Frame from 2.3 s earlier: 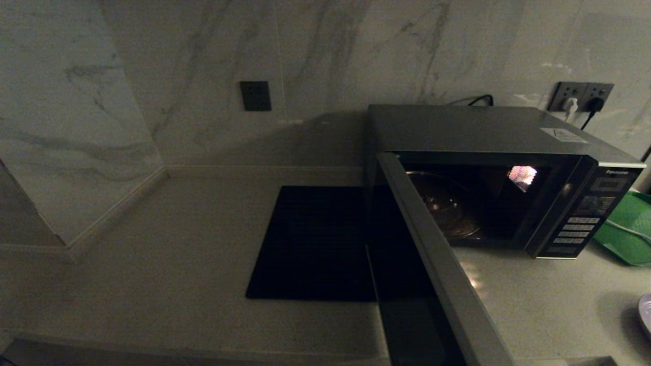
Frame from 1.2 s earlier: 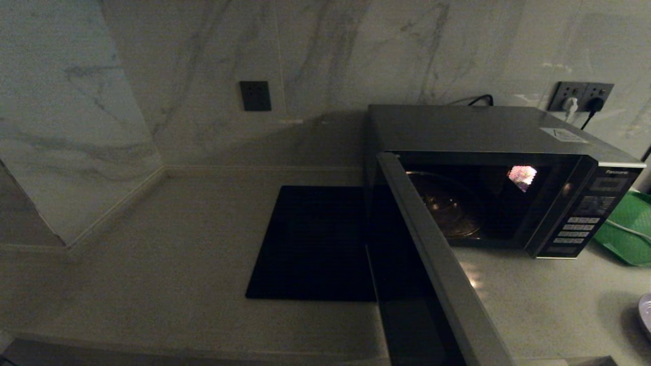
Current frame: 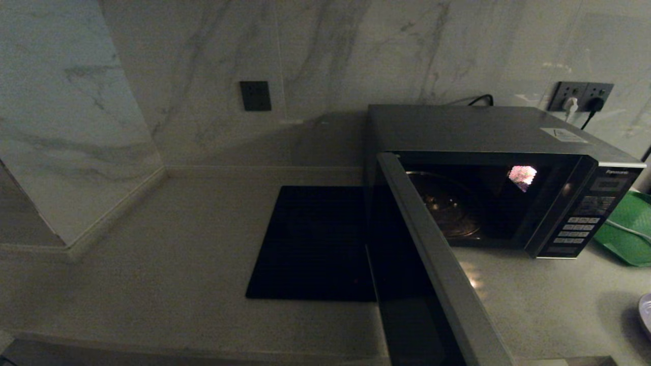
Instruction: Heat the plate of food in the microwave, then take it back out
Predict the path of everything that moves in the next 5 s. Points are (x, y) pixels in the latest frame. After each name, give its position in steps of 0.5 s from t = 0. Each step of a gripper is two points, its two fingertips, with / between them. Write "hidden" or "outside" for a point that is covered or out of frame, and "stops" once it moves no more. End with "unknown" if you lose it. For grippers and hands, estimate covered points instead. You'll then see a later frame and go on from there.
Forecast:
purple plate of fries: (650, 326) (650, 326) (650, 326) (650, 326) (650, 326) hidden hidden (650, 329) (650, 330) (650, 327) (634, 319)

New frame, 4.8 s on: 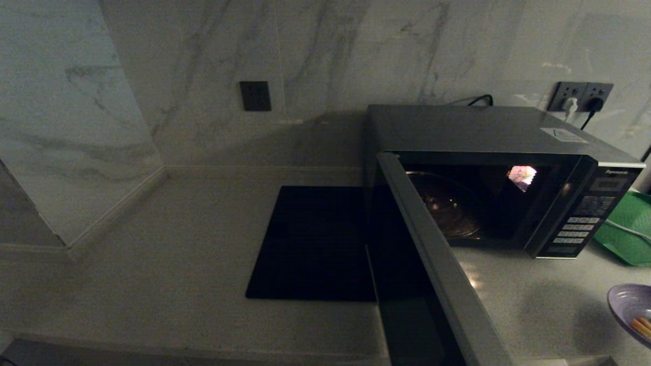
purple plate of fries: (650, 322) (609, 315) (566, 308) (527, 289) (500, 252) (486, 228) (475, 221) (464, 213) (454, 214) (444, 217) (436, 219)
robot's right gripper: outside outside (623, 346)/(625, 348) (565, 320)/(567, 321) (533, 270)/(534, 271) (513, 251)/(514, 252) (489, 235)/(490, 236) (479, 233)/(480, 234) (474, 231)/(475, 232) (470, 238)/(471, 239) (458, 237)/(459, 238)

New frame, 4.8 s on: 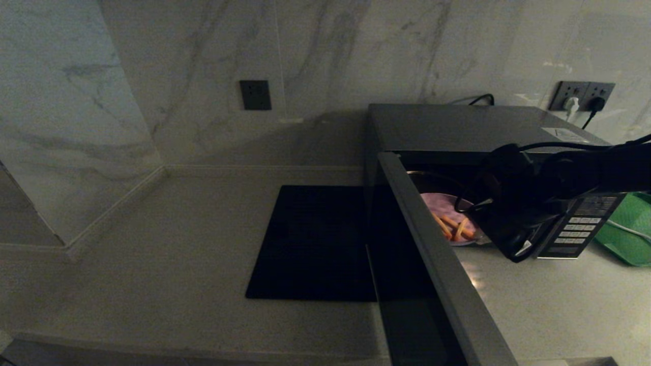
robot's right gripper: (461, 237)/(462, 238) (457, 238)/(457, 239) (459, 233)/(460, 234) (460, 232)/(461, 233) (454, 219)/(473, 241) (461, 213)/(483, 239) (495, 241)/(496, 242) (588, 258)/(590, 259) outside outside (534, 202)/(535, 203)

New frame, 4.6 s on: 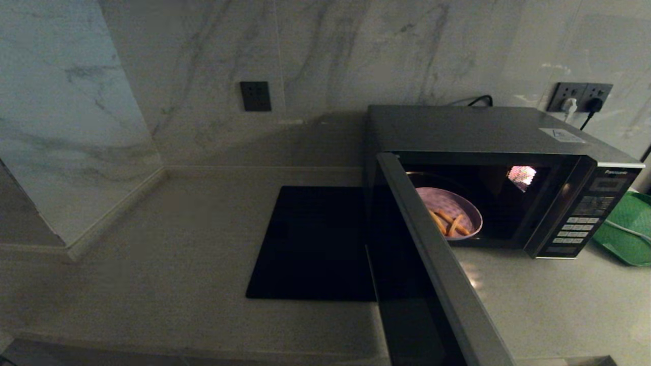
black glass microwave door: (425, 283) (425, 283) (425, 283) (425, 283) (431, 283) (458, 283) (488, 273) (502, 255) (500, 231) (493, 219) (486, 212)
robot's right gripper: outside (496, 213)/(497, 214) (412, 264)/(414, 264) (391, 289)/(393, 290) (400, 288)/(402, 288) (425, 269)/(427, 269) (465, 237)/(467, 238) (505, 219)/(507, 220) (516, 207)/(518, 208) (526, 191)/(527, 192) (519, 177)/(521, 178)

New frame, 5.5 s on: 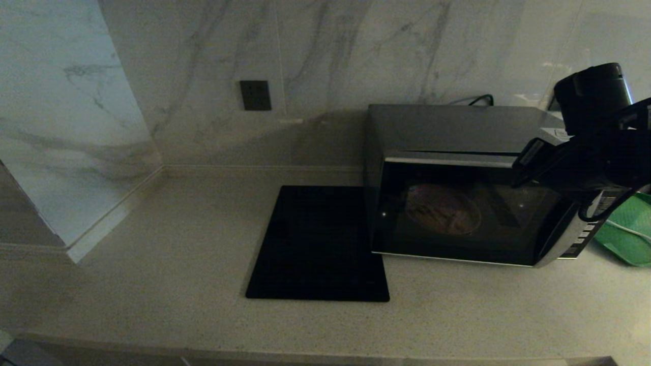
robot's right gripper: (511, 176)/(513, 176) (505, 174)/(506, 174) (499, 170)/(501, 171) (519, 164)/(520, 165) (632, 165)/(633, 166) outside (623, 231)/(624, 233) (598, 253)/(598, 255) (575, 257)/(576, 258) (560, 258)/(560, 259) (554, 256)/(554, 257)

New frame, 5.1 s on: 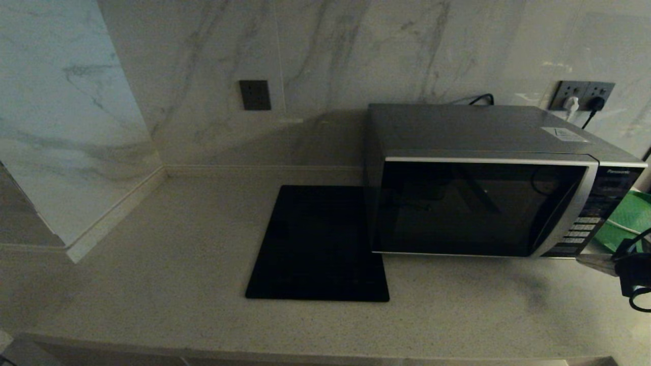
robot's right gripper: (553, 255)/(553, 256) (547, 255)/(547, 256) (546, 252)/(546, 253) (542, 247)/(543, 248) (537, 244)/(538, 245) (538, 242)/(538, 243) (535, 237)/(535, 238) (560, 236)/(560, 237) (644, 215)/(644, 216) outside outside

